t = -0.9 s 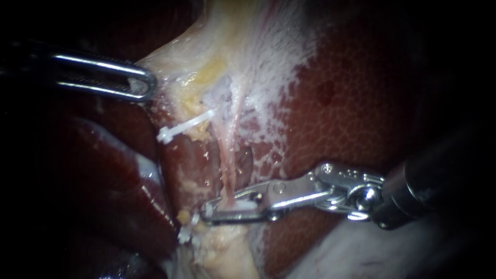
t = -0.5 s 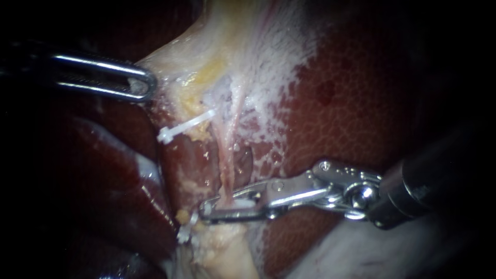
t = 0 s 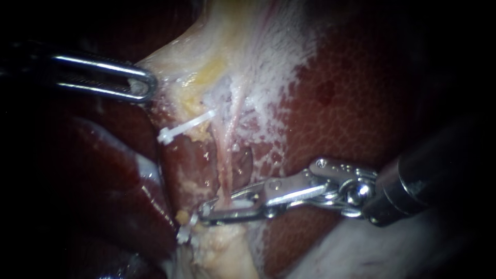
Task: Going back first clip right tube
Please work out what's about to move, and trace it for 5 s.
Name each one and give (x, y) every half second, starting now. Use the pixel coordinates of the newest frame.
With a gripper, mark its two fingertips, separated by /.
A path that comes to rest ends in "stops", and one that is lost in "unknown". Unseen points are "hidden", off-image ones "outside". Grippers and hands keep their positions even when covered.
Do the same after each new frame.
white surgical clip: (228, 206) (237, 208) (252, 199) (237, 204) (228, 209) (226, 210) (227, 207) (228, 203) (230, 204) (233, 205) (234, 206)
thin pink tissue tube: (225, 161) (231, 161) (245, 154) (231, 159) (228, 163) (227, 164) (226, 163) (225, 161) (227, 162) stops
right gripper: (201, 208)/(200, 220) (216, 203)/(214, 238) (235, 187)/(230, 227) (243, 180)/(238, 218) (230, 190)/(225, 227) (218, 198)/(215, 236) (215, 197)/(215, 240) (212, 196)/(215, 244) (211, 193)/(213, 238) (210, 190)/(211, 233) (232, 182)/(234, 226)

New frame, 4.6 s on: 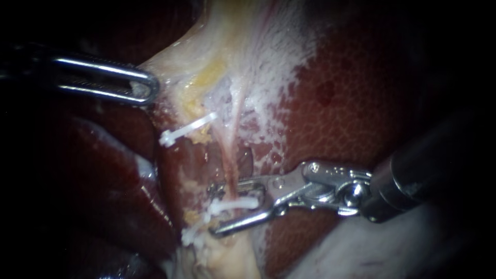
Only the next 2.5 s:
white surgical clip: (233, 205) (234, 206) (235, 206) (238, 206) (241, 206) (244, 205)
white surgical clip: (188, 129) (187, 129) (187, 130) (194, 133) (207, 139) (219, 144)
thin pink tissue tube: (230, 162) (231, 163) (231, 164) (235, 165) (240, 167) (245, 169)
pale yellowish gallbladder: (211, 65) (210, 65) (210, 66) (213, 67) (217, 70) (221, 72)
left gripper: (159, 87)/(156, 94) (158, 87)/(155, 94) (158, 88)/(154, 95) (164, 95)/(161, 102) (176, 106)/(173, 113) (188, 117)/(185, 125)
right gripper: (210, 189)/(211, 232) (237, 180)/(240, 225) (264, 171)/(270, 218) (280, 163)/(287, 211) (289, 155)/(298, 204) (298, 147)/(308, 197)

